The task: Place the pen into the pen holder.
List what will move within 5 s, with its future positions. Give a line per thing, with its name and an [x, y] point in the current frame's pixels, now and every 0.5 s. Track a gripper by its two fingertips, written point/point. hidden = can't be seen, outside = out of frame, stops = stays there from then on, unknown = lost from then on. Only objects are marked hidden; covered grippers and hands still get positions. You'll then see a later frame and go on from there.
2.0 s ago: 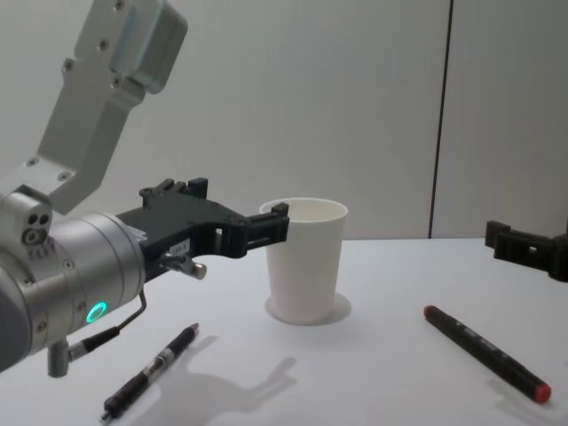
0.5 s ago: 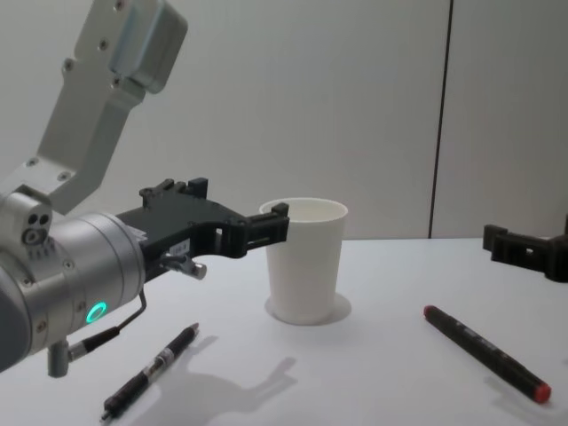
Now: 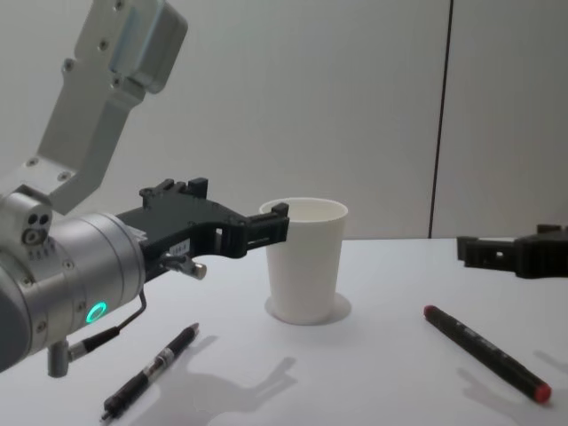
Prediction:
black marker with red ends: [485, 352] [485, 352] [485, 352] [485, 352] [485, 352] [485, 352] [485, 352] [485, 352] [487, 352] [493, 343] [493, 304]
right gripper: [461, 248]/[541, 233] [433, 258]/[506, 244] [421, 269]/[485, 249] [424, 278]/[479, 254] [419, 287]/[472, 260] [410, 298]/[461, 269] [406, 307]/[457, 278] [413, 316]/[458, 288] [429, 319]/[451, 301] [436, 310]/[447, 301] [439, 268]/[451, 260]

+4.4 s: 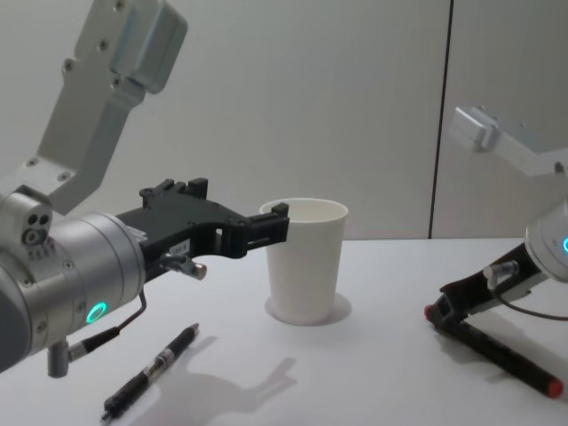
black marker with red ends: [493, 351] [493, 312] [493, 273] [494, 230] [491, 176] [473, 138] [447, 121] [424, 111] [409, 99] [395, 94] [380, 90]
right gripper: [436, 319]/[446, 310] [439, 276]/[451, 268] [441, 234]/[455, 226] [445, 187]/[460, 180] [448, 129]/[466, 122] [436, 90]/[454, 81] [413, 73]/[430, 64] [390, 64]/[408, 55] [378, 50]/[396, 41] [365, 44]/[383, 35] [351, 38]/[370, 30]

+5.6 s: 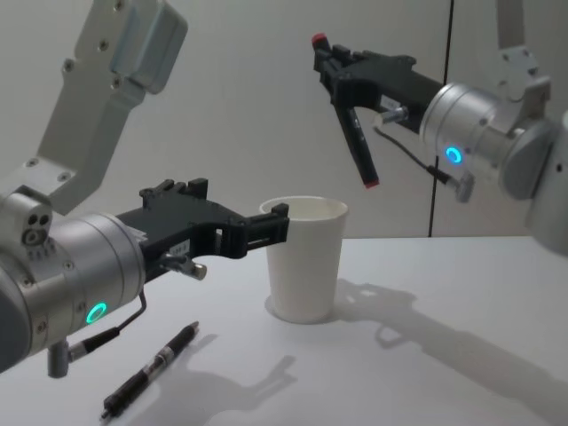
black marker with red ends: [345, 110] [326, 114] [311, 124] [290, 174] [288, 225] [295, 246] stops
right gripper: [319, 60]/[336, 53] [299, 66]/[317, 59] [284, 75]/[302, 68] [272, 82]/[304, 74] [268, 85]/[321, 72] [287, 86]/[352, 69] [332, 89]/[399, 72] [376, 96]/[444, 79] [416, 117]/[486, 100] [456, 137]/[529, 121] [485, 154]/[558, 138]

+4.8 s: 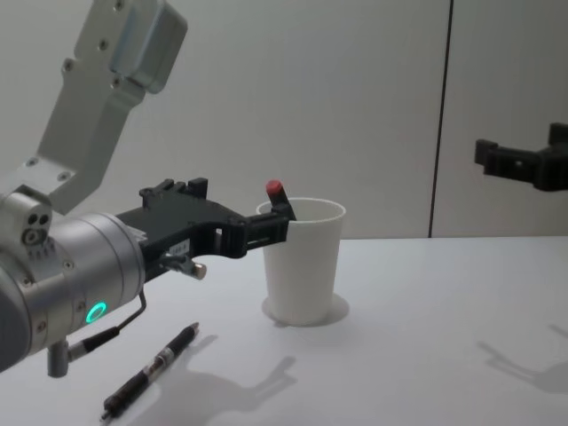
left gripper: [201, 185]/[281, 212] [201, 185]/[281, 212] [198, 192]/[278, 219] [195, 202]/[273, 230] [183, 226]/[261, 250] [170, 254]/[247, 272] [163, 284]/[237, 300] [150, 307]/[220, 323] [124, 324]/[191, 339] [120, 342]/[177, 355] [122, 362]/[168, 372]
right gripper: [480, 150]/[554, 134] [492, 161]/[564, 144] [498, 166]/[566, 149] stops

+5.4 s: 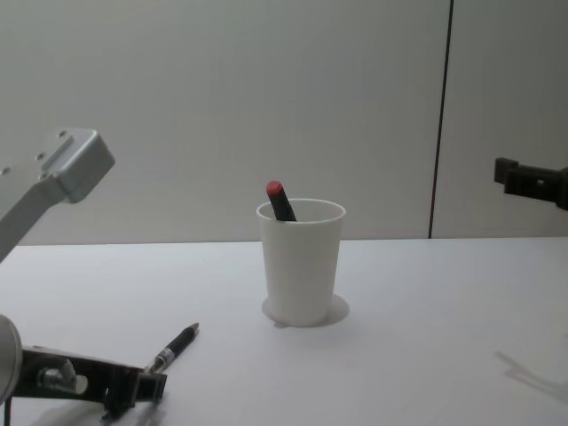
black ballpoint pen with clear barrel: [151, 371] [156, 371] [156, 361] [155, 310] [156, 236] [187, 163] [229, 130] [287, 132] [346, 145] [377, 141] [398, 138]
left gripper: [124, 377]/[161, 386] [136, 380]/[149, 385] [136, 372]/[150, 375] [130, 317]/[147, 323] [129, 243]/[148, 251] [152, 179]/[172, 187] [191, 149]/[210, 159] [247, 149]/[264, 162] [304, 160]/[321, 175] [335, 156]/[353, 171] [355, 153]/[373, 169]

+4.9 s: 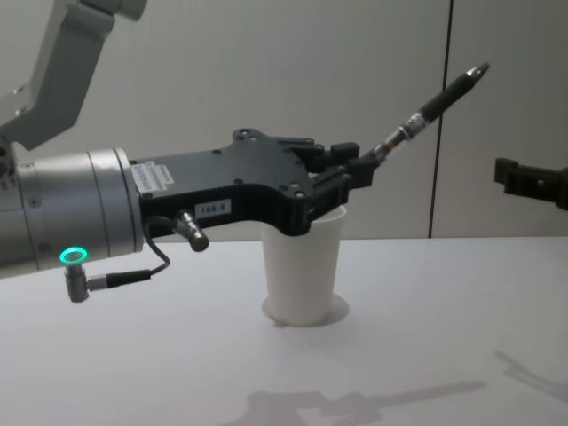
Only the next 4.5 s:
black ballpoint pen with clear barrel: [396, 138] [406, 136] stops
left gripper: [353, 154]/[371, 170] [362, 153]/[381, 168] stops
right gripper: [500, 169]/[566, 152] [501, 167]/[566, 150] [503, 157]/[566, 145] [505, 143]/[562, 141] [506, 122]/[545, 134] [505, 91]/[523, 125] [486, 74]/[501, 116] [449, 78]/[461, 120] [432, 84]/[441, 118] [447, 73]/[453, 97]

